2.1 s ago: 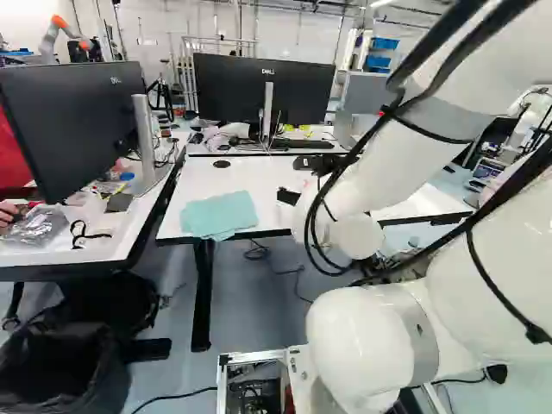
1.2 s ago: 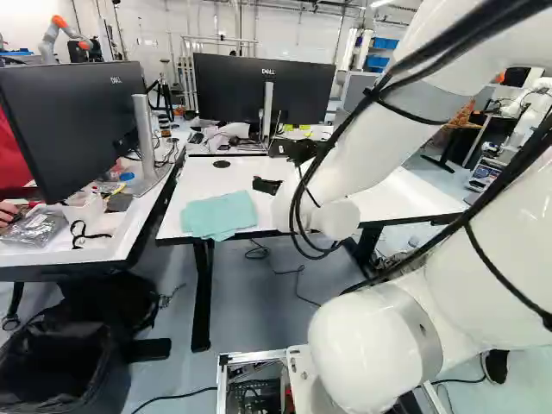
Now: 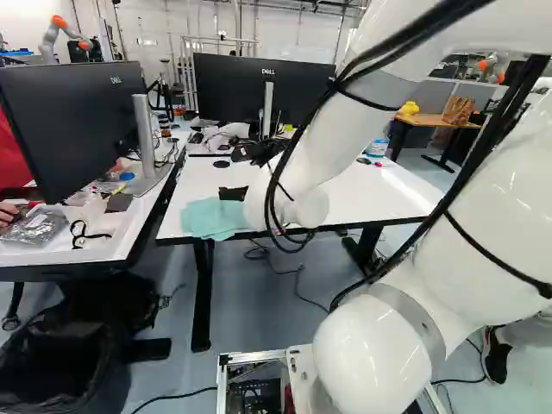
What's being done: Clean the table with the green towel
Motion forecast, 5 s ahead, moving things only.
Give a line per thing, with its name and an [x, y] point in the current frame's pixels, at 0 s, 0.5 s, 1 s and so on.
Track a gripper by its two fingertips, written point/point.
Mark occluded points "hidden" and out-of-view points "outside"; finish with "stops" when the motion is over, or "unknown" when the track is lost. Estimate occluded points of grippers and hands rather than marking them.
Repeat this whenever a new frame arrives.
green towel: [219, 215] [219, 215] [219, 215] [219, 214] [217, 210] [225, 208] [242, 198] [259, 189] [273, 186] [285, 184] [297, 182]
robot's right gripper: [223, 190]/[259, 182] [213, 204]/[249, 193] [211, 216]/[247, 203] [214, 215]/[243, 205] [226, 211]/[230, 209] [235, 201]/[240, 200] [250, 189]/[255, 188] [265, 177]/[269, 177] [279, 175]/[283, 175] [291, 172]/[295, 172] [302, 168]/[306, 169]

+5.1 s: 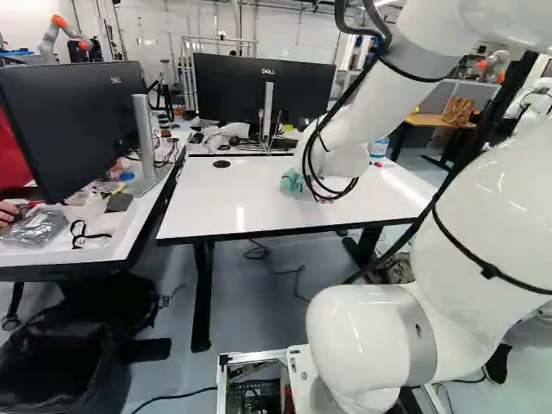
green towel: [299, 181] [299, 185] [298, 188] [298, 189] [298, 189] [302, 190] [310, 190] [315, 187] [317, 181] [316, 177] [313, 174]
robot's right gripper: [304, 168]/[308, 168] [304, 174]/[308, 174] [302, 182]/[307, 182] [302, 186]/[306, 186] [302, 189]/[306, 189] [307, 191]/[311, 191] [319, 190]/[323, 191] [324, 185]/[328, 186] [324, 179]/[328, 180] [322, 174]/[326, 174] [315, 170]/[318, 170]

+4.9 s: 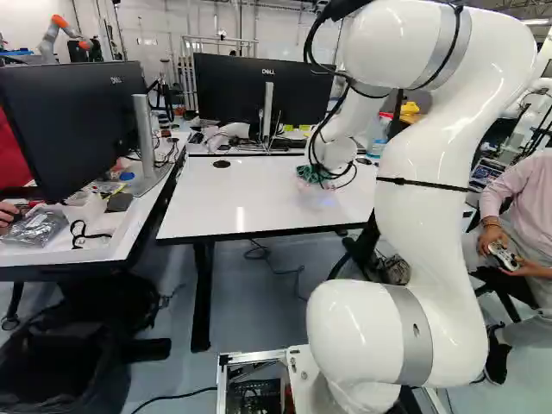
green towel: [315, 174] [308, 175] [304, 179] [300, 183] [299, 188] [299, 191] [304, 189] [308, 184] [309, 179] [308, 175] [302, 173]
robot's right gripper: [317, 170]/[320, 170] [309, 172]/[313, 172] [306, 177]/[310, 177] [303, 182]/[307, 183] [299, 189]/[303, 189] [305, 193]/[310, 193] [312, 188]/[316, 188] [316, 182]/[320, 182] [319, 176]/[323, 177] [313, 171]/[316, 171] [303, 169]/[306, 169]

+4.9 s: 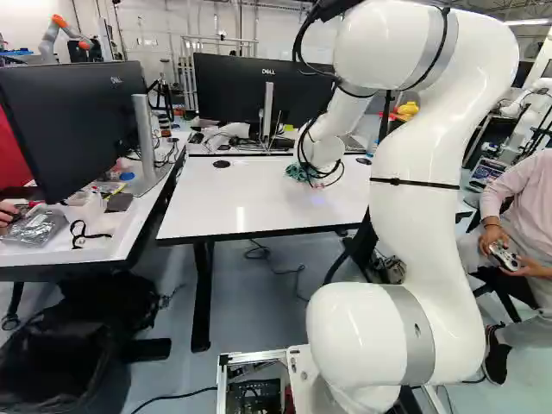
green towel: [304, 173] [296, 174] [292, 178] [292, 182] [293, 187] [292, 190] [287, 191] [283, 195] [283, 196] [286, 190] [294, 182]
robot's right gripper: [305, 169]/[308, 169] [297, 171]/[301, 171] [294, 176]/[297, 176] [294, 182]/[298, 182] [297, 189]/[301, 189] [299, 189]/[304, 189] [291, 184]/[295, 184] [289, 189]/[294, 189] [289, 189]/[294, 189] [291, 178]/[295, 178] [296, 167]/[301, 167]

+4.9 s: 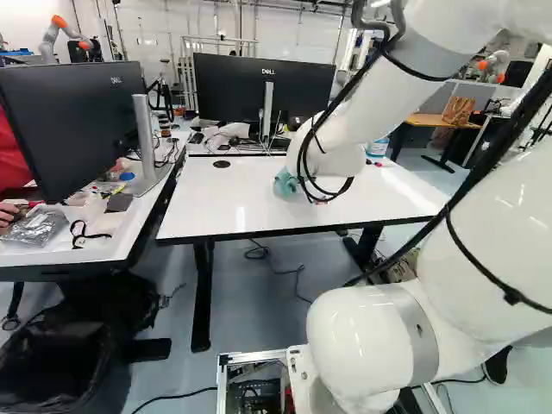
green towel: [292, 183] [300, 181] [302, 182] [305, 185] [307, 187] [309, 186] [310, 185] [311, 184] [311, 180] [312, 176] [307, 173]
robot's right gripper: [295, 168]/[299, 168] [302, 166]/[306, 166] [308, 173]/[313, 173] [312, 181]/[316, 182] [314, 189]/[318, 189] [314, 189]/[318, 189] [314, 190]/[318, 190] [319, 187]/[323, 187] [319, 181]/[323, 181] [318, 175]/[322, 176] [313, 171]/[316, 171]

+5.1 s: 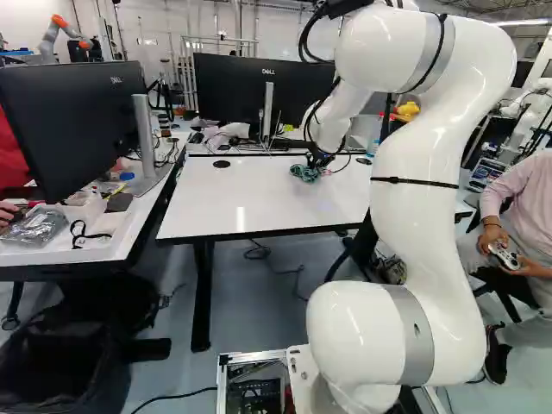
green towel: [306, 173] [297, 173] [288, 176] [286, 179] [287, 183] [293, 186] [299, 185] [304, 180] [309, 176] [307, 173] [298, 174]
robot's right gripper: [311, 171]/[314, 171] [301, 171]/[304, 172] [292, 174]/[296, 174] [290, 179]/[294, 179] [293, 185]/[297, 185] [302, 188]/[306, 188] [310, 185]/[314, 185] [316, 180]/[319, 180] [318, 175]/[322, 175] [312, 170]/[315, 171] [303, 172]/[307, 172]

